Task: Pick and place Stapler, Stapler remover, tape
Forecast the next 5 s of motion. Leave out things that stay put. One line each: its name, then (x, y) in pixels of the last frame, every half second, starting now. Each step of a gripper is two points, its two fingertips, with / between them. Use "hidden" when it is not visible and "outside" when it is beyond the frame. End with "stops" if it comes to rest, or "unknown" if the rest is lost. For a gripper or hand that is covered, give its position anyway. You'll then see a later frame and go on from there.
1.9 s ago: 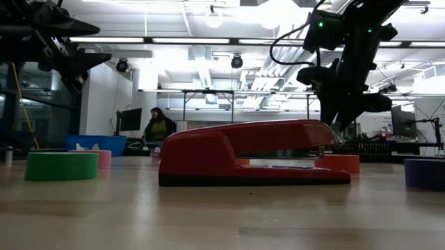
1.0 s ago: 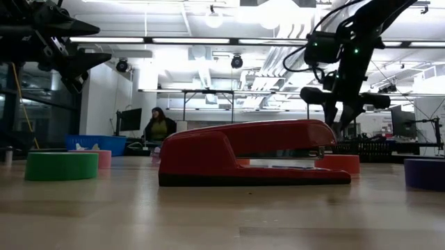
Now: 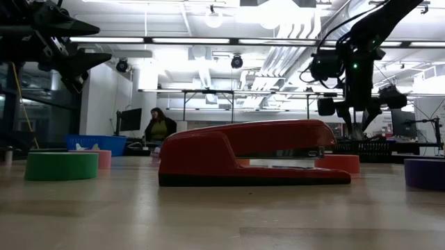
robot's right gripper: (352, 132)/(362, 131) (354, 137)/(364, 136) (347, 138)/(368, 136) (339, 139)/(360, 138) (331, 138)/(350, 137) (298, 129)/(313, 131) (289, 126)/(301, 132) (308, 124)/(328, 138) (366, 125)/(398, 140) (439, 131)/outside outside

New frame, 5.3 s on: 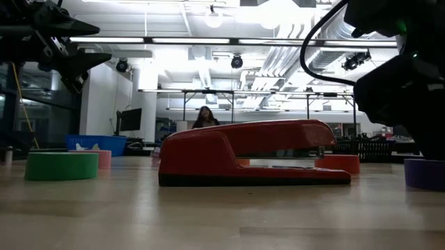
purple tape roll: (435, 174) (437, 174) (422, 157) (351, 130) (287, 114) (263, 107) (243, 114) hidden hidden hidden hidden
robot's right gripper: outside outside outside (346, 138)/(350, 139) (283, 122)/(285, 124) (265, 110)/(267, 111) (244, 121)/(245, 121) (251, 133)/(253, 133) (252, 141)/(253, 140) stops

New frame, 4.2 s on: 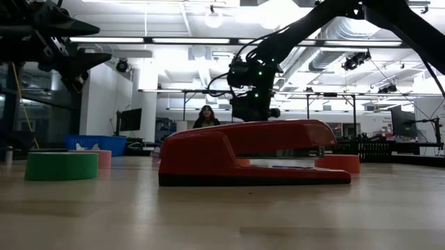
red tape roll: (337, 164) (337, 164) (337, 164) (337, 164) (337, 164) (337, 164) (337, 164) (337, 164) (341, 164) (344, 164) (294, 127)
robot's right gripper: (252, 144)/(254, 143) (251, 144)/(256, 143) (252, 133)/(258, 132) (264, 123)/(271, 124) (296, 123)/(301, 125) (331, 135)/(336, 137) (340, 144)/(349, 143) (340, 162)/(350, 159) (345, 171)/(354, 169) (352, 168)/(353, 167) (299, 132)/(301, 133)

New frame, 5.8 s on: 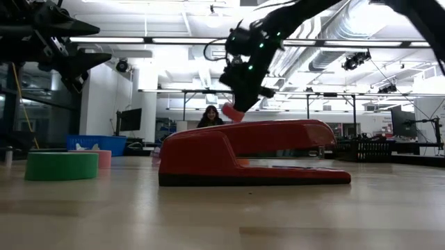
red tape roll: (233, 112) (219, 127) hidden hidden hidden hidden hidden hidden hidden hidden hidden
robot's right gripper: (235, 117)/(237, 117) (224, 134)/(226, 134) (229, 143)/(231, 143) (229, 143)/(235, 143) (230, 142)/(236, 143) (223, 126)/(229, 128) (221, 116)/(223, 119) (219, 109)/(219, 112) (229, 104)/(225, 109) (230, 100)/(225, 105) (236, 102)/(231, 106)

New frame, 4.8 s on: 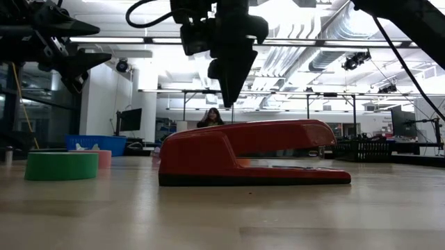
orange tape roll: (235, 165) (235, 165) (235, 165) (234, 156) (233, 142) (232, 128) (236, 115) (240, 102) (242, 119) hidden hidden
robot's right gripper: (237, 101)/(232, 105) (234, 113)/(230, 115) (239, 145)/(231, 143) (247, 164)/(238, 161) (244, 162)/(240, 161) (234, 130)/(234, 129) (232, 103)/(232, 103) (232, 101)/(233, 101) (232, 119)/(234, 119) (237, 134)/(239, 134) (243, 137)/(245, 137)

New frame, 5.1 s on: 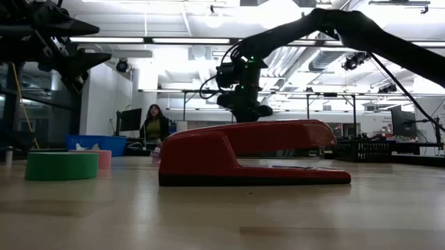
robot's left gripper: (110, 54)/(97, 29) (110, 55)/(98, 30) (110, 55)/(98, 30) (110, 55)/(97, 30) (110, 55)/(97, 30) (110, 55)/(97, 31) (109, 59)/(97, 34) (109, 59)/(97, 34) (109, 59)/(97, 34) (109, 62)/(97, 38) (109, 63)/(97, 39)
robot's right gripper: (242, 137)/(244, 137) (242, 143)/(244, 143) (243, 144)/(246, 144) (242, 144)/(246, 144) (240, 133)/(246, 134) (231, 114)/(238, 116) (226, 100)/(229, 104) (228, 91)/(226, 95) (251, 101)/(246, 104) (263, 92)/(257, 96) (260, 78)/(254, 87)

